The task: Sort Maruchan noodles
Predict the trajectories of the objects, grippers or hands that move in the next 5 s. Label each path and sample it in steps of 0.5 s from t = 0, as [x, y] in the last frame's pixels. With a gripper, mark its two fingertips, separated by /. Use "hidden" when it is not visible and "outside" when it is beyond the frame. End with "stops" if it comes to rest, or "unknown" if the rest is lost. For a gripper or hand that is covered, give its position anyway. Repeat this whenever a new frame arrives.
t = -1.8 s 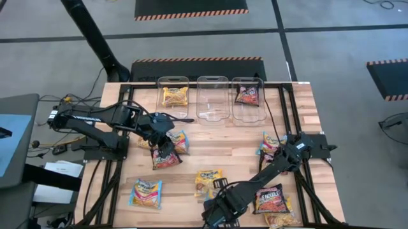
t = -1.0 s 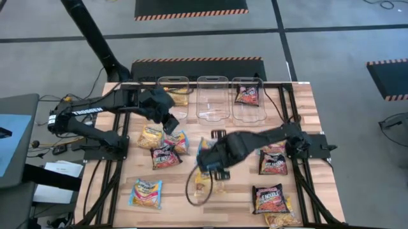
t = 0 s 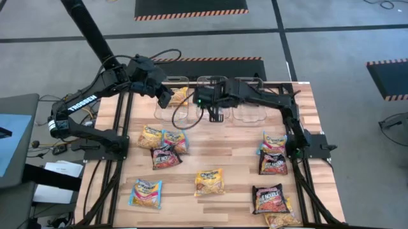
blue and yellow noodle packet: [212, 97] [214, 82] [214, 77] [213, 80] [214, 84] [214, 86] [213, 88] stops
robot's right gripper: [213, 99]/[213, 99] [217, 80]/[217, 80] [216, 75]/[216, 75] [214, 79]/[214, 79] [213, 86]/[213, 86] [214, 91]/[214, 91] [211, 92]/[211, 92] [214, 89]/[214, 89] [214, 92]/[214, 91] [214, 94]/[213, 89] [214, 95]/[213, 89]

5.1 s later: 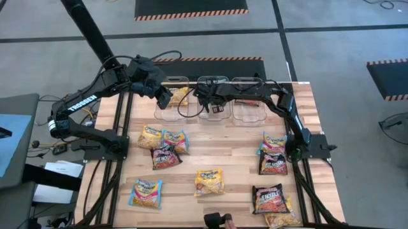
robot's left gripper: [170, 91]/[173, 94] [168, 94]/[170, 97] [152, 102]/[154, 106] [147, 120]/[149, 123] [143, 138]/[144, 142] [140, 150]/[141, 155] [154, 149]/[156, 155] [160, 150]/[161, 156] [163, 152]/[164, 158] [162, 154]/[163, 160] [163, 158]/[163, 158]
robot's right gripper: [214, 96]/[213, 89] [219, 98]/[219, 90] [220, 121]/[222, 113] [218, 141]/[220, 133] [221, 160]/[223, 151] [223, 168]/[225, 159] [226, 174]/[227, 165] [226, 175]/[227, 166] [224, 173]/[226, 164] stops

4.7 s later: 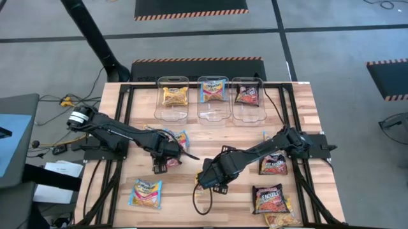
black and red noodle packet: [166, 156] [167, 159] [171, 161] [178, 162] [186, 157] [193, 151] [196, 143] [198, 139] stops
robot's left gripper: [162, 155]/[163, 160] [162, 160]/[162, 160] [168, 162]/[168, 162] [174, 162]/[174, 162] [183, 155]/[183, 155] [188, 149]/[188, 149] [191, 142]/[191, 142] [192, 136]/[192, 136] stops
robot's right gripper: [223, 173]/[225, 164] [223, 170]/[225, 161] [223, 163]/[227, 155] [230, 140]/[234, 133] [235, 114]/[240, 107] [236, 104]/[241, 97] [233, 102]/[236, 96] [221, 114]/[221, 109] [209, 118]/[208, 112] [206, 125]/[205, 118] [205, 128]/[206, 121]

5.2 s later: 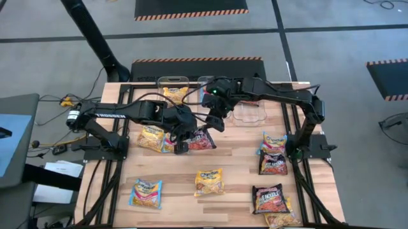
black and red noodle packet: [200, 139] [200, 140] [197, 140] [196, 141] [194, 140] [193, 139] [192, 139] [192, 138] [196, 136] [200, 135] [208, 118]
robot's left gripper: [194, 137]/[194, 137] [194, 137]/[194, 137] [193, 137]/[193, 137] [192, 136]/[192, 136] [189, 137]/[189, 137] [192, 135]/[192, 135] [194, 132]/[194, 132] [194, 132]/[194, 132] [195, 133]/[195, 137] [186, 122]/[186, 126] [174, 106]/[174, 110]
robot's right gripper: [205, 129]/[205, 122] [200, 134]/[200, 126] [196, 141]/[194, 131] [195, 142]/[193, 133] [198, 140]/[196, 131] [197, 135]/[196, 125] [196, 132]/[196, 131] [196, 132]/[196, 132] [198, 133]/[198, 133] [202, 130]/[202, 130] [211, 115]/[211, 115]

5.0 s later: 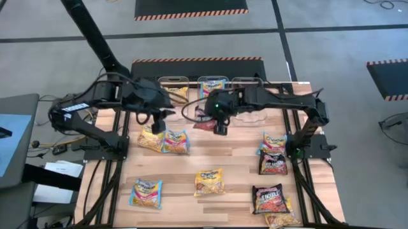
black and red noodle packet: [207, 120] [227, 94] [242, 92] [245, 97] [245, 97] [245, 97] [245, 99] stops
robot's left gripper: [175, 108]/[175, 112] [166, 92]/[168, 95] [164, 86]/[166, 89] stops
robot's right gripper: [210, 116]/[210, 116] [230, 87]/[230, 87] [248, 88]/[248, 88] [251, 94]/[251, 94] [251, 90]/[251, 90] [248, 94]/[248, 94] [249, 93]/[249, 91] [248, 98]/[249, 93] [249, 100]/[250, 95] [244, 112]/[246, 108] [245, 112]/[246, 108]

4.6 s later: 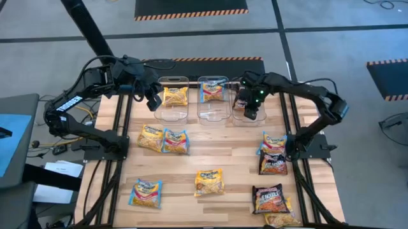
robot's left gripper: [162, 85]/[164, 88] [161, 86]/[163, 89] [161, 86]/[163, 89] [158, 89]/[160, 92] [159, 93]/[161, 96] [160, 106]/[161, 110] [162, 120]/[162, 126] [160, 137]/[161, 143] [167, 144]/[167, 150] [173, 142]/[173, 148] [177, 141]/[177, 147]
robot's right gripper: [244, 114]/[246, 109] [245, 110]/[247, 107] [245, 105]/[247, 101] [245, 106]/[247, 102] [244, 106]/[246, 102] [239, 120]/[243, 114] [236, 143]/[240, 136] [237, 151]/[241, 143] stops

